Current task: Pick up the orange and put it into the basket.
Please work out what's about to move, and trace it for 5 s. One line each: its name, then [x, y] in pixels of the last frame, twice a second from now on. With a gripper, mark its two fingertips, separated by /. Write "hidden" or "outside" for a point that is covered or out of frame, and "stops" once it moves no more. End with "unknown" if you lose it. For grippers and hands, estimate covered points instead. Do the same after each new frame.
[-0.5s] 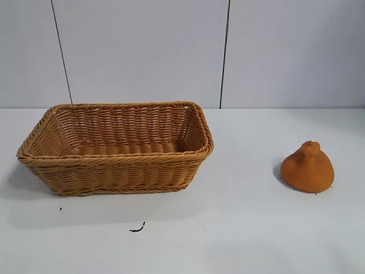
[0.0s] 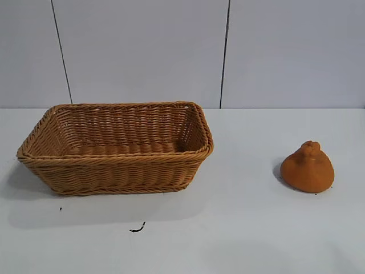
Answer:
orange with knobbed top: [308, 168] [308, 168] [308, 168] [308, 168] [308, 168] [309, 165] [306, 114] [255, 67] [174, 82] [136, 117] [138, 146]
black robot gripper: outside outside outside [328, 77]/[364, 86] [283, 141]/[341, 150] [297, 171]/[332, 168] [301, 118]/[325, 105] [250, 72]/[275, 58] [169, 88]/[193, 74] [130, 116]/[158, 106] [122, 123]/[172, 116]

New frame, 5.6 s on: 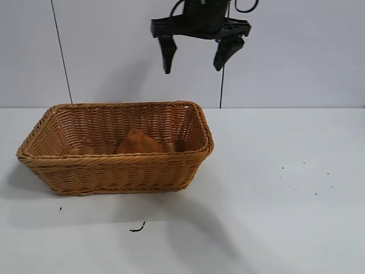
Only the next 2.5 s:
black robot gripper: [167, 74]/[218, 71] [263, 63]/[313, 65] [283, 68]/[338, 73] outside outside outside

